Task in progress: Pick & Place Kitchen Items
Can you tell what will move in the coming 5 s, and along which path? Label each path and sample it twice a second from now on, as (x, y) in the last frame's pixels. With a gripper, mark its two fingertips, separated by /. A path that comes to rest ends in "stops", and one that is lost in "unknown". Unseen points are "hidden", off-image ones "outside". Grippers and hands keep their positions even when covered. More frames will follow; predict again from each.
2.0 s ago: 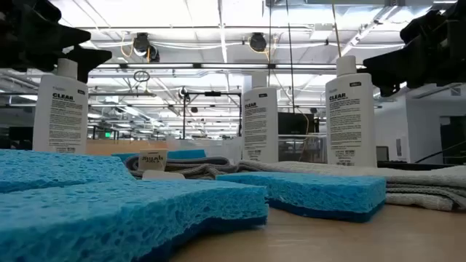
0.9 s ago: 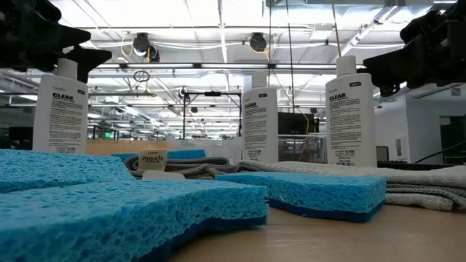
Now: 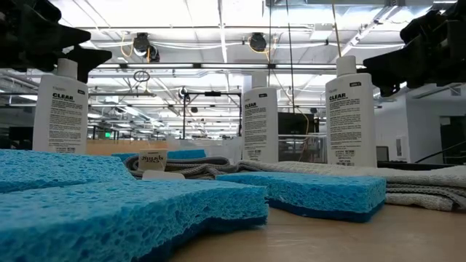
robot's left gripper: (110, 54)/(89, 36) (110, 54)/(89, 36) (110, 54)/(89, 36) (110, 54)/(89, 36) (110, 54)/(89, 36) (110, 54)/(89, 36) (111, 47)/(89, 26) outside (163, 11)/outside (180, 120)/(171, 114) (187, 162)/(182, 165)

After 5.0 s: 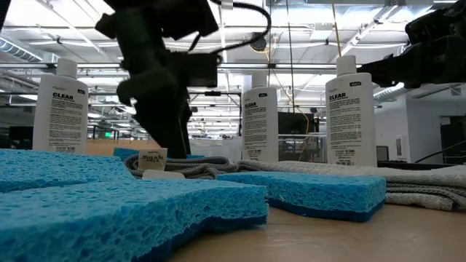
blue sponge: (159, 159) (158, 146) (174, 116) (190, 85) (201, 82) (205, 121) (205, 144) hidden hidden hidden hidden
robot's left gripper: (187, 162)/(182, 165) (185, 150)/(183, 150) (198, 55)/(198, 54) (202, 17)/(202, 17) (218, 78)/(218, 78) (220, 120)/(220, 120) (213, 143)/(214, 143) (212, 145)/(213, 145) (207, 143)/(212, 145) (208, 85)/(219, 83) outside

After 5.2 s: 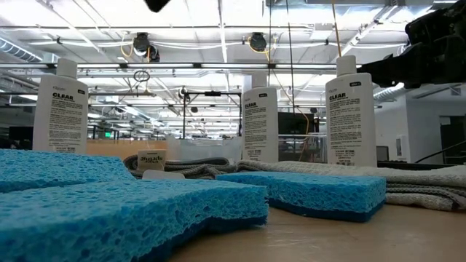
blue sponge: (55, 175) (55, 175) (55, 175) (54, 175) (57, 169) (79, 112) (116, 58) (157, 28) (177, 6) (174, 4) (180, 9)
robot's left gripper: outside (111, 81)/(82, 40) (65, 153)/(40, 118) (62, 186)/(44, 166) (56, 180)/(49, 171) (68, 131)/(67, 128) (135, 17)/(135, 15) outside outside (176, 2)/(176, 1) (178, 0)/outside

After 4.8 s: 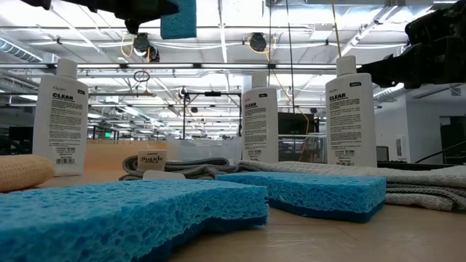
blue sponge: (178, 10) (181, 7) (181, 9) (187, 13) (191, 38) (198, 70) (197, 99) (192, 114) (191, 121) (193, 129) (194, 137)
robot's left gripper: (177, 9)/(177, 9) (179, 4)/(179, 4) (179, 9)/(179, 8) (186, 15)/(186, 15) (191, 36)/(192, 36) (199, 69)/(200, 69) (196, 101)/(197, 102) (190, 114)/(190, 114) (191, 118)/(191, 118) (190, 122)/(191, 122) (194, 136)/(196, 137)

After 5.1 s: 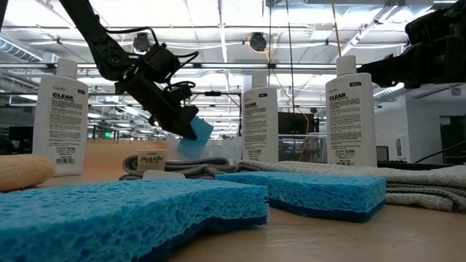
blue sponge: (194, 138) (194, 139) (193, 141) (192, 149) (191, 154) stops
robot's left gripper: (194, 136)/(196, 137) (190, 135)/(198, 137) (185, 131)/(196, 135) (188, 120)/(200, 126) (195, 100)/(206, 103) (200, 73)/(211, 73) (209, 62)/(218, 58) (221, 48)/(222, 36) (223, 40)/(218, 24) (222, 37)/(215, 18) (220, 40)/(212, 21)

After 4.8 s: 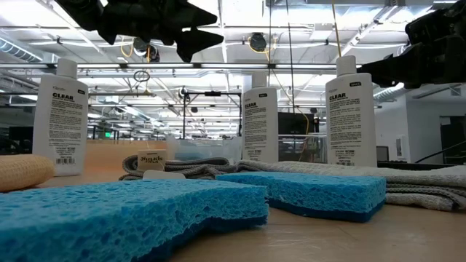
blue sponge: (113, 220) (113, 220) (113, 220) (113, 220) (113, 220) (108, 217) (85, 202) (80, 199) (81, 199) (79, 195) (82, 187)
robot's left gripper: (222, 38)/(215, 20) (220, 38)/(209, 17) outside outside (167, 66)/(72, 33) (179, 150)/(67, 138) (138, 184)/(93, 179) (104, 152)/(105, 126) (97, 190)/(102, 176) (94, 189)/(95, 183) (114, 174)/(113, 173)

